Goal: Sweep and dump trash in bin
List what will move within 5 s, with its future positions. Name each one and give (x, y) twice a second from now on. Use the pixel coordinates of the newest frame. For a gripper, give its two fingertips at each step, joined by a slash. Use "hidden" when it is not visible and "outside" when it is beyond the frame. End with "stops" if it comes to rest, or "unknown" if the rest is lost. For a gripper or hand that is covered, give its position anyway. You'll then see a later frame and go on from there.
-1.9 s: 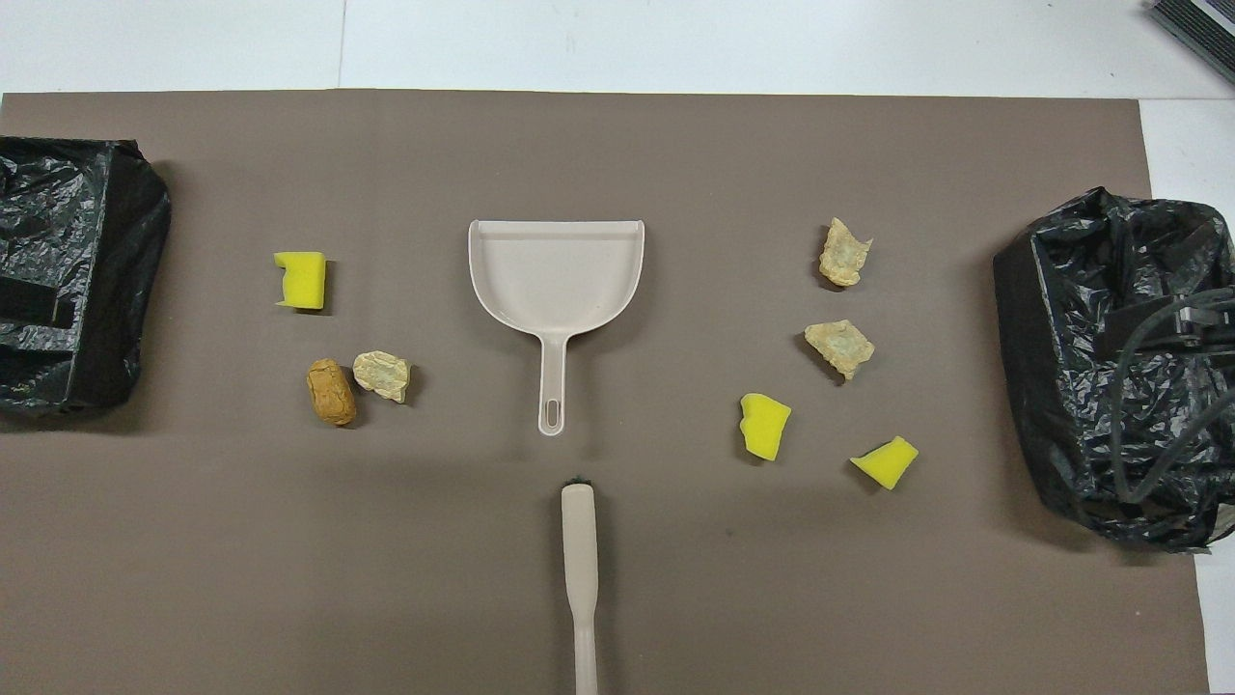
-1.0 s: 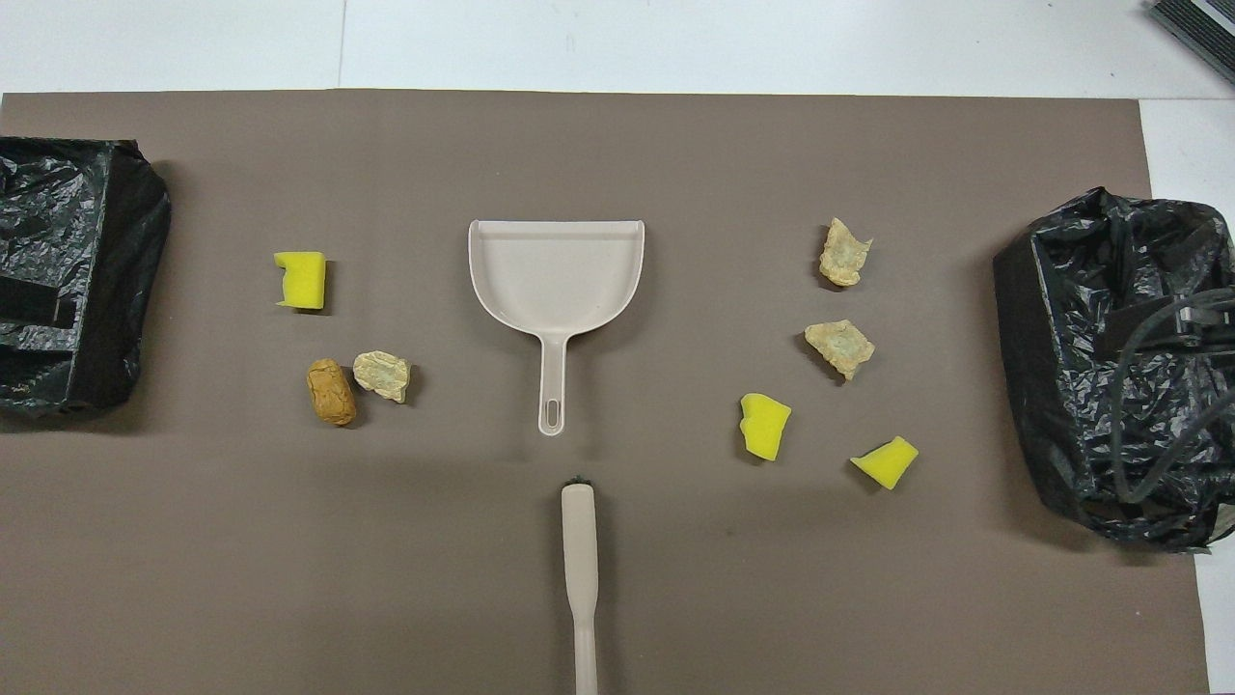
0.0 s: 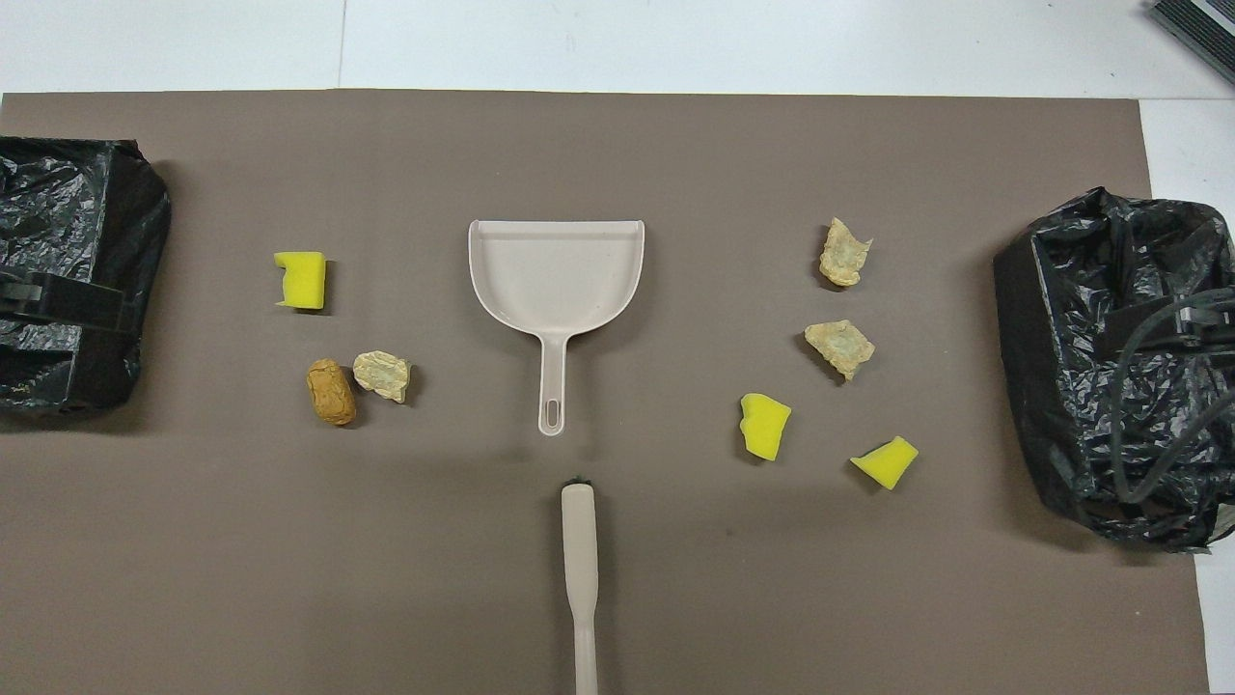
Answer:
beige dustpan: (556, 313) (556, 313) (556, 313) (556, 313) (556, 313) (556, 313) (556, 313) (559, 308) (579, 285) (618, 277) (648, 290)
beige hand brush: (581, 591) (581, 591) (581, 591) (581, 591) (581, 591) (581, 591) (581, 591) (545, 584) (451, 527) (309, 420) (211, 342)
robot's left gripper: (141, 318)/(31, 303) (259, 377)/(153, 361) (428, 490)/(336, 472) (547, 577)/(461, 566) (610, 651)/(532, 641) (617, 659)/(541, 651) (602, 653)/(556, 650) (559, 652)/(538, 652) (418, 534)/(396, 536) (247, 425)/(224, 426) (192, 370)/(171, 369)
robot's right gripper: (1214, 355)/(1104, 348) (1216, 360)/(1106, 352) (1038, 326)/(948, 326) (838, 300)/(758, 292) (698, 332)/(625, 313) (635, 355)/(565, 340) (590, 368)/(524, 363) (574, 370)/(550, 371) (629, 331)/(605, 337) (701, 320)/(684, 338) (723, 322)/(717, 346)

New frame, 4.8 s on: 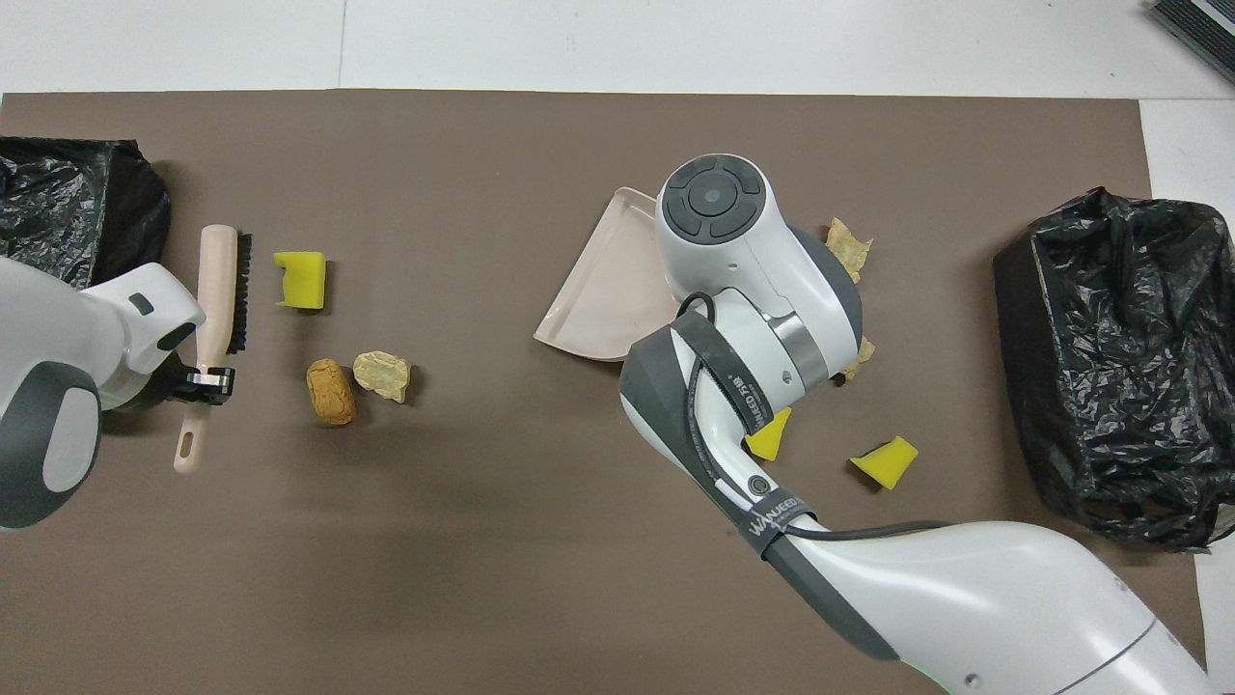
beige dustpan: (648, 290) (648, 291) (643, 344) (643, 346) (643, 349) (630, 362) stops
beige hand brush: (212, 344) (209, 340) (272, 362) (361, 372) (312, 425) (328, 436) (353, 428) (401, 418) (494, 418) (501, 390) (414, 335)
yellow sponge piece: (301, 280) (301, 280) (327, 284) (411, 299) (415, 299) (415, 299) (415, 299) (435, 292) (486, 274) stops
brown nugget: (330, 392) (330, 392) (330, 392) (347, 409) (351, 409) (364, 403) (384, 392) (435, 380) (545, 373) (610, 384) (610, 384)
tan bread scrap: (382, 376) (382, 376) (382, 376) (413, 375) (415, 375) (415, 375) (420, 370) (467, 363) (574, 361) (639, 369) (639, 369)
robot's left gripper: (205, 381)/(183, 380) (212, 390)/(191, 389) (287, 405)/(266, 404) (368, 415)/(347, 414) (325, 454)/(302, 460) (339, 488)/(320, 500) (386, 455)/(365, 462) (462, 452)/(442, 452) (569, 485)/(549, 482) (500, 430)/(479, 427) (381, 361)/(362, 354)
robot's right gripper: (723, 313)/(713, 335) (727, 336)/(723, 360) (729, 343)/(725, 367) (729, 344)/(726, 368) (730, 347)/(726, 371) (716, 361)/(713, 385) stops

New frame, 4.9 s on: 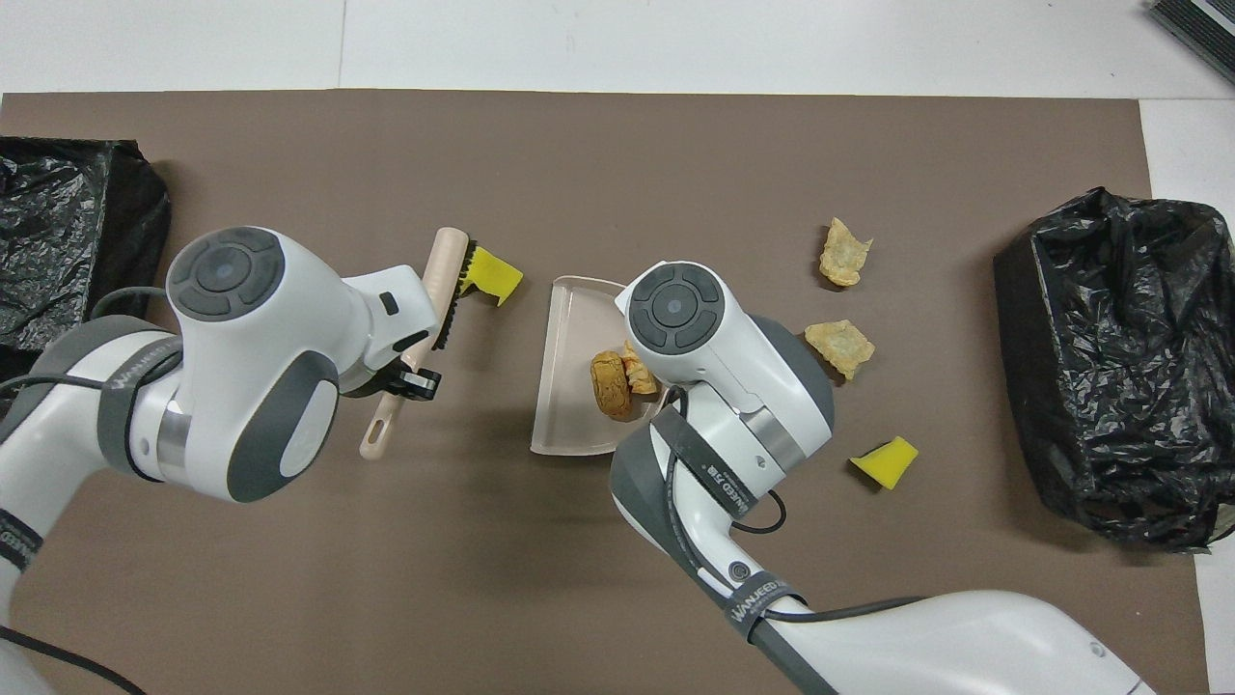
beige dustpan: (623, 369) (623, 369) (623, 369) (649, 352) (685, 327) (820, 290) (985, 280) (1085, 293) (1170, 332) (1191, 351) (1176, 336)
beige hand brush: (417, 340) (396, 306) (437, 331) (534, 391) (486, 405) (523, 507) (571, 590) (577, 611) stops
yellow sponge piece: (486, 274) (486, 274) (512, 289) (639, 306) (679, 286) (808, 241) (968, 229) (1066, 240) (1149, 276) (1126, 321) (1098, 341)
brown nugget: (610, 384) (610, 384) (612, 382) (632, 367) (667, 344) (796, 309) (959, 300) (1058, 312) (1127, 360) (1112, 405) (1094, 423)
tan bread scrap: (639, 369) (639, 369) (641, 367) (661, 352) (696, 329) (828, 292) (991, 281) (1090, 293) (1164, 339) (1120, 368) (1084, 376)
robot's left gripper: (389, 370)/(370, 363) (394, 355)/(377, 347) (471, 409)/(453, 400) (514, 434)/(495, 426) (476, 450)/(454, 447) (526, 555)/(505, 553) (593, 668)/(572, 668) (590, 676)/(570, 677) (599, 663)/(549, 665) (602, 633)/(524, 635) (490, 480)/(406, 479)
robot's right gripper: (710, 365)/(707, 388) (710, 364)/(708, 387) (712, 363)/(709, 387) (736, 351)/(733, 375) (788, 312)/(786, 337) (924, 273)/(923, 300) (1108, 258)/(1110, 285) outside outside outside outside

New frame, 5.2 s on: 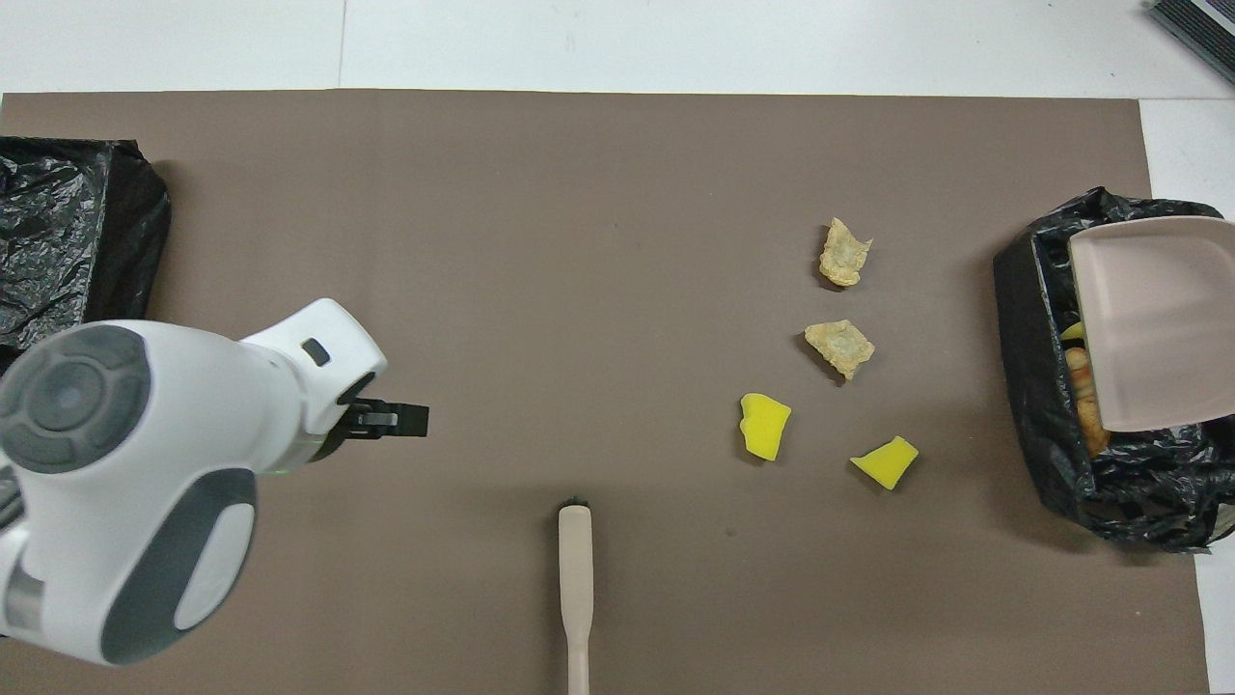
beige dustpan: (1165, 322) (1045, 289) (873, 269) (714, 275) (626, 303) (591, 318) (585, 326) stops
robot's left gripper: (414, 423)/(326, 419) (285, 357)/(180, 346) (219, 336)/(109, 322) (220, 336)/(111, 319) (218, 338)/(108, 321) (215, 338)/(104, 321) (215, 338)/(104, 321) (215, 338)/(105, 320) (249, 315)/(143, 295) (427, 308)/(338, 289) (572, 361)/(497, 346)
robot's right gripper: outside (1130, 271)/(1126, 300) (933, 307)/(919, 331) (765, 355)/(744, 367) (643, 372)/(619, 375) (597, 387)/(570, 386) (633, 416)/(563, 415) (656, 526)/(574, 526) (639, 639)/(564, 641) (630, 678)/(568, 680) (604, 692)/(582, 692)

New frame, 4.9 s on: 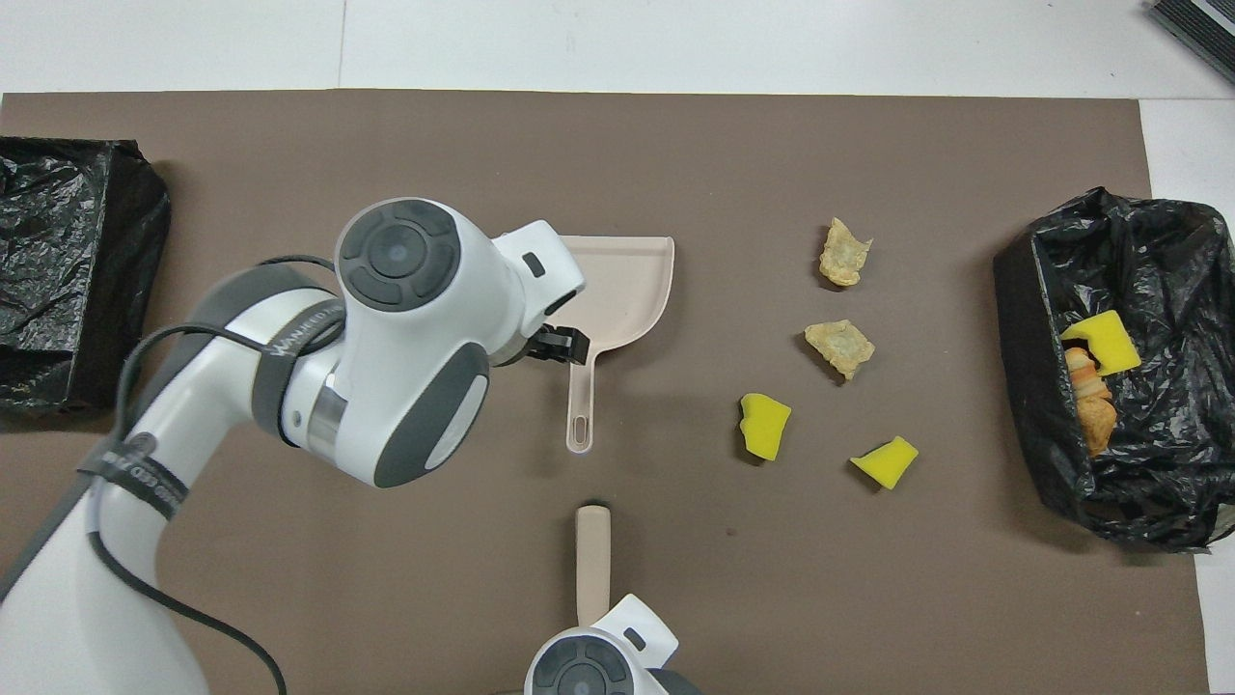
beige dustpan: (585, 328) (585, 328) (585, 328) (581, 328) (574, 326) (584, 391) (590, 423) (592, 421) (589, 413) (578, 390) (593, 355)
beige hand brush: (592, 610) (599, 601) (615, 590) (734, 544) (939, 464) (956, 491) (949, 508) (865, 483) (732, 448) (716, 438) (854, 380)
yellow sponge piece: (764, 427) (764, 427) (764, 427) (764, 427) (764, 427) (764, 427) (764, 427) (734, 411) (671, 375) (618, 337) (619, 307)
yellow sponge wedge: (886, 461) (886, 461) (886, 461) (886, 461) (886, 461) (886, 461) (886, 461) (815, 441) (686, 406) (615, 388) (624, 357)
tan bread scrap: (839, 347) (839, 347) (839, 347) (839, 347) (839, 347) (839, 347) (839, 347) (826, 332) (807, 311) stops
robot's left gripper: (561, 350)/(484, 335) (598, 391)/(528, 378) (601, 401)/(546, 391) (566, 392)/(542, 384) (496, 431)/(478, 412) (499, 465)/(492, 439) (499, 461)/(494, 436) (499, 461)/(494, 436) (502, 453)/(496, 428) (490, 434)/(484, 409) (507, 413)/(497, 390)
robot's right gripper: (607, 693)/(582, 693) (608, 681)/(587, 681) (714, 645)/(692, 644) (869, 562)/(846, 563) (991, 526)/(968, 527) (982, 577)/(959, 575) (911, 553)/(890, 551) (802, 511)/(782, 507) (690, 512)/(670, 509) (740, 496)/(719, 496) (885, 438)/(863, 440)

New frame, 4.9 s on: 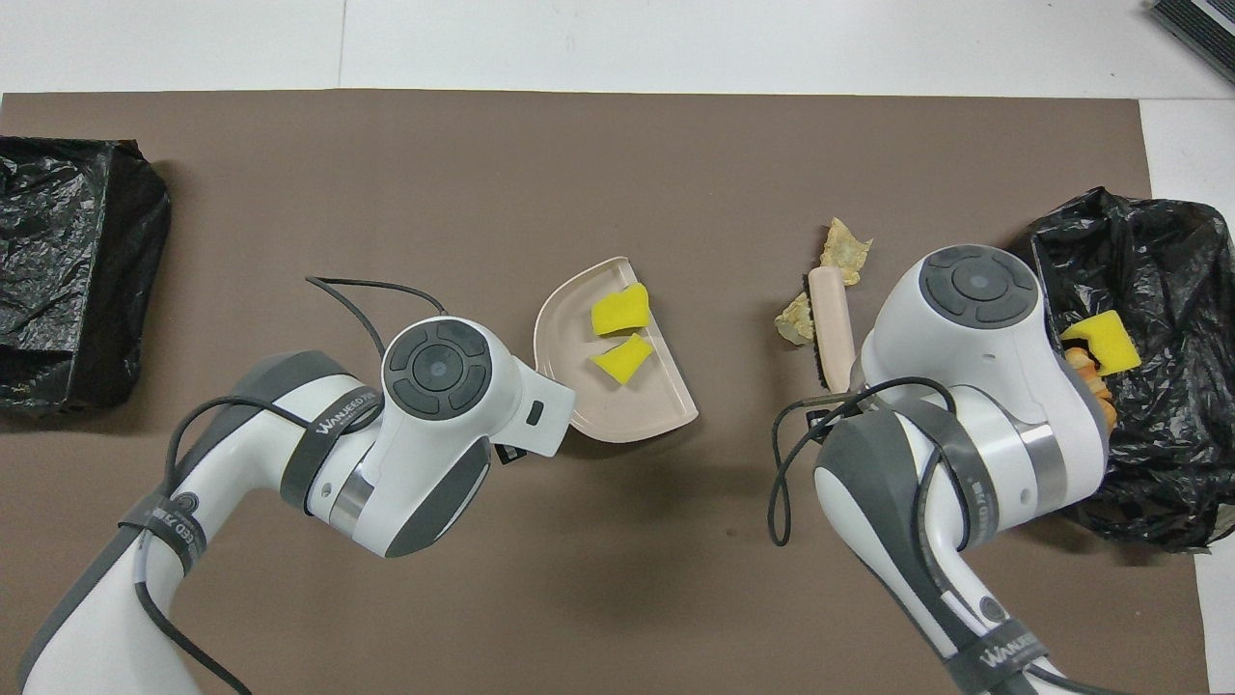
beige dustpan: (592, 357) (598, 342) (598, 346) (595, 360) (592, 363) (592, 363) (588, 362) (583, 359) (575, 359) (571, 360) (493, 339)
beige hand brush: (841, 386) (927, 342) (908, 342) (821, 355) (763, 373) (746, 377) (775, 362) (792, 347) (704, 372) (656, 387) (754, 365)
yellow sponge piece: (619, 309) (618, 296) (616, 300) (609, 314) (608, 319) (602, 317) (580, 312) (576, 310) (562, 318) (555, 323) (491, 299)
yellow sponge wedge: (623, 359) (625, 344) (624, 348) (620, 361) (617, 365) (608, 365) (573, 366) (570, 363) (565, 363) (563, 364) (489, 339)
tan bread scrap: (807, 311) (807, 311) (801, 312) (769, 319) (714, 335) (674, 352) (607, 373) (605, 369) (603, 367) (602, 368) (545, 360)
tan bread scrap: (843, 253) (843, 253) (827, 253) (767, 254) (717, 257) (698, 259) (688, 266) (680, 271) (625, 295) (595, 311) (541, 295)
robot's left gripper: (503, 415)/(493, 392) (517, 414)/(503, 393) (515, 422)/(502, 401) (510, 434)/(497, 413) (505, 435)/(492, 414) (502, 433)/(490, 411) (496, 422)/(484, 401) (481, 404)/(469, 382) (481, 405)/(471, 383) (473, 394)/(468, 370) (395, 359)/(395, 333)
robot's right gripper: (864, 445)/(842, 447) (973, 390)/(951, 396) (936, 392)/(915, 398) (830, 408)/(810, 411) (746, 441)/(728, 448) (757, 450)/(739, 459) (862, 390)/(843, 399) (816, 362)/(799, 371) (720, 420)/(703, 430) (727, 440)/(709, 450) (828, 400)/(808, 406)

